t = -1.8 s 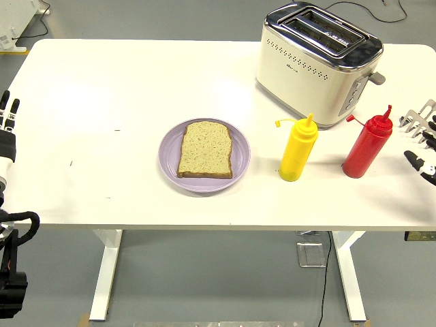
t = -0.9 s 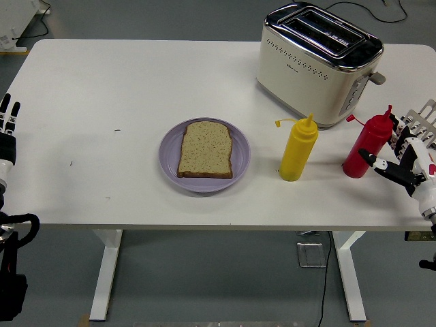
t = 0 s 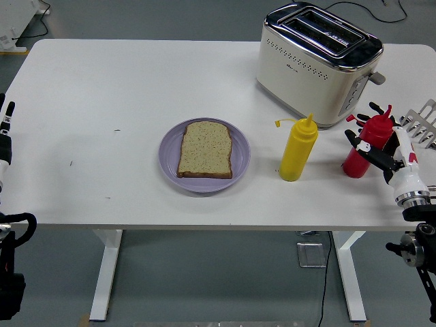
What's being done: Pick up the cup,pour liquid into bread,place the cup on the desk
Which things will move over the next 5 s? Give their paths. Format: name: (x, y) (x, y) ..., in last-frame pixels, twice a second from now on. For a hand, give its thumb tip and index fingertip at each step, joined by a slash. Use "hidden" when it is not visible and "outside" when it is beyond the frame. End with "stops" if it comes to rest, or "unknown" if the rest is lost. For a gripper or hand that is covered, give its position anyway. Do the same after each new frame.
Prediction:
red squeeze bottle: (368, 145) (371, 144) (382, 133) (393, 77) (351, 50) (308, 37) (289, 43) (286, 45) (293, 31) (288, 36) (330, 23)
left hand: (12, 103)/(2, 95) (11, 103)/(1, 95) (11, 103)/(1, 95) (11, 104)/(1, 95) (10, 105)/(1, 96) (7, 105)/(0, 97) (6, 105)/(0, 97) (4, 104)/(0, 97) (3, 104)/(0, 97) (5, 105)/(0, 97) (9, 107)/(1, 99)
right hand: (346, 131)/(371, 104) (348, 127)/(358, 118) (360, 113)/(369, 108) (361, 72)/(364, 62) (318, 55)/(327, 29) (284, 61)/(275, 25) (268, 70)/(252, 34) (266, 72)/(249, 37) (270, 58)/(253, 22) (266, 63)/(249, 28) (299, 32)/(293, 12)

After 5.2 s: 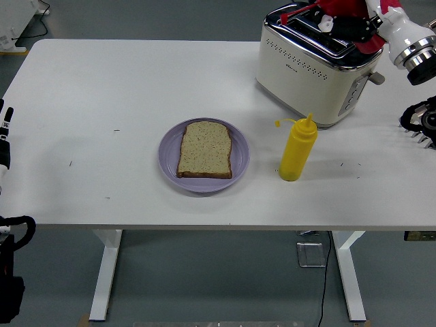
red squeeze bottle: (352, 14) (364, 49) (386, 85) (396, 108) (387, 125) (379, 135) (372, 144) (373, 146) stops
right hand: (316, 15)/(316, 2) (341, 38)/(339, 22) (370, 65)/(375, 55) (381, 90)/(385, 78) (372, 107)/(376, 97) (363, 120)/(366, 108) (357, 129)/(360, 114) (358, 129)/(362, 113) (346, 141)/(377, 111) (352, 144)/(386, 109) (369, 154)/(403, 118)

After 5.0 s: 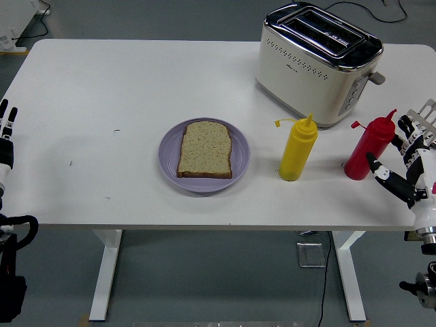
right hand: (369, 154)/(403, 118) (422, 129)/(435, 121) outside outside outside outside outside outside outside outside outside

